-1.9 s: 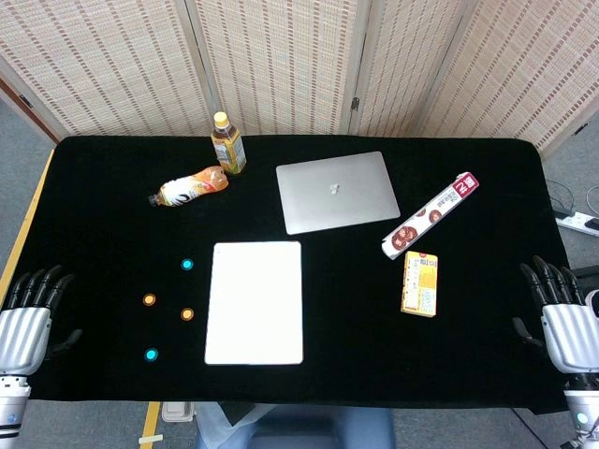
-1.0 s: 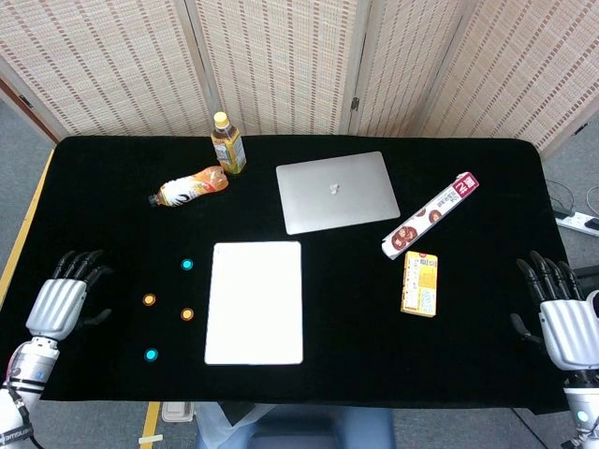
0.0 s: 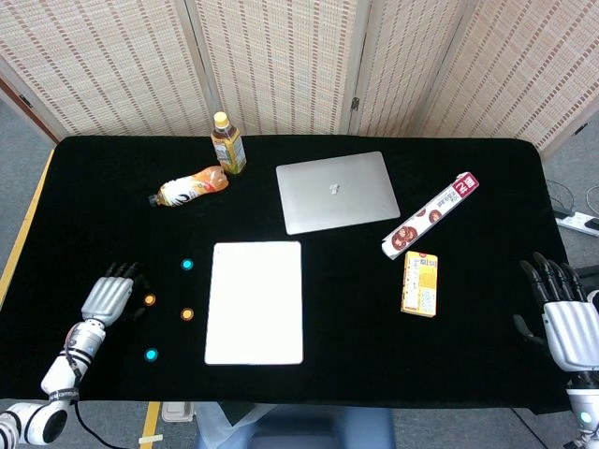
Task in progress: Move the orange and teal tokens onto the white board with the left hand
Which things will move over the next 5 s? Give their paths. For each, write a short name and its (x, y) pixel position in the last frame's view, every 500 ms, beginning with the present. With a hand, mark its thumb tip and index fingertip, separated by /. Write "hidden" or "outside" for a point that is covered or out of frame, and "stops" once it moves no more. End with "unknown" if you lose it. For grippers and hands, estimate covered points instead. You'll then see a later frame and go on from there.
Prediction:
orange round token: (149, 299) (149, 299) (149, 299) (159, 296) (199, 289) (227, 287) (233, 290) stops
left robot hand: (144, 310)/(149, 287) (148, 310)/(153, 290) (150, 307)/(154, 292) (159, 305)/(163, 290) (198, 299)/(204, 284) (222, 296)/(232, 278) (208, 305)/(221, 285) (184, 322)/(194, 303) (185, 325)/(193, 307) (185, 323)/(191, 307) (190, 319)/(196, 304)

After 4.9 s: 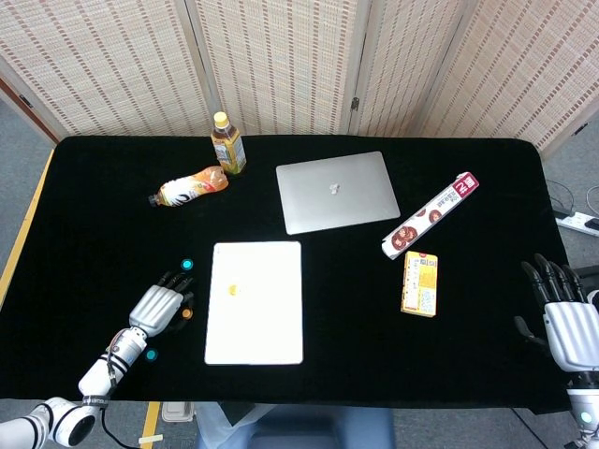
orange round token: (186, 313) (213, 300) (247, 293) (255, 293) stops
teal round token: (187, 265) (187, 265) (187, 265) (187, 265) (187, 265) (187, 265) (187, 265) (188, 265) (188, 267) (208, 293) (224, 312)
left robot hand: (184, 322)/(190, 307) (210, 309)/(219, 294) (244, 301)/(254, 287) (252, 300)/(262, 287) (238, 288)/(251, 267) (197, 275)/(205, 257) (186, 274)/(191, 258) (185, 274)/(191, 259) (185, 274)/(190, 260) (203, 300)/(212, 285) (220, 319)/(230, 305)

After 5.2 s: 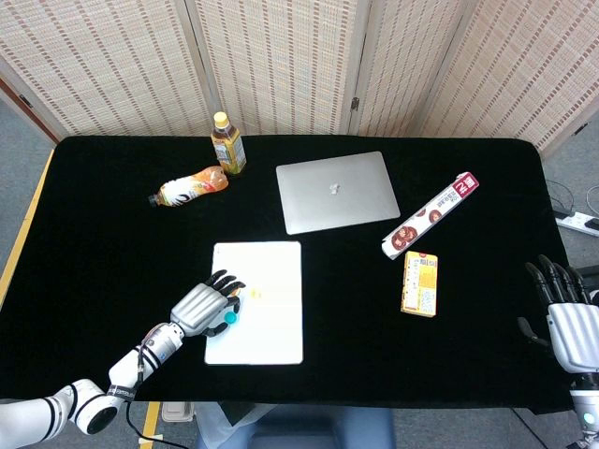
teal round token: hidden hidden hidden (151, 355) (151, 355) (151, 355) (152, 355) (171, 338) (227, 322) (255, 322) (256, 322)
left robot hand: (226, 325)/(236, 311) (223, 330)/(239, 307) (192, 342)/(206, 321) (160, 361)/(171, 339) (152, 365)/(159, 346) (150, 364)/(156, 347) (151, 363)/(155, 348) (169, 345)/(176, 331) (225, 330)/(234, 315) (252, 329)/(261, 316) (254, 329)/(263, 316)
right robot hand: (520, 319)/(528, 264) (519, 318)/(526, 263) (513, 317)/(518, 263) (506, 317)/(510, 263) (504, 316)/(507, 262) (504, 316)/(507, 262) (505, 316)/(508, 263) (506, 316)/(509, 262) (511, 316)/(516, 262) stops

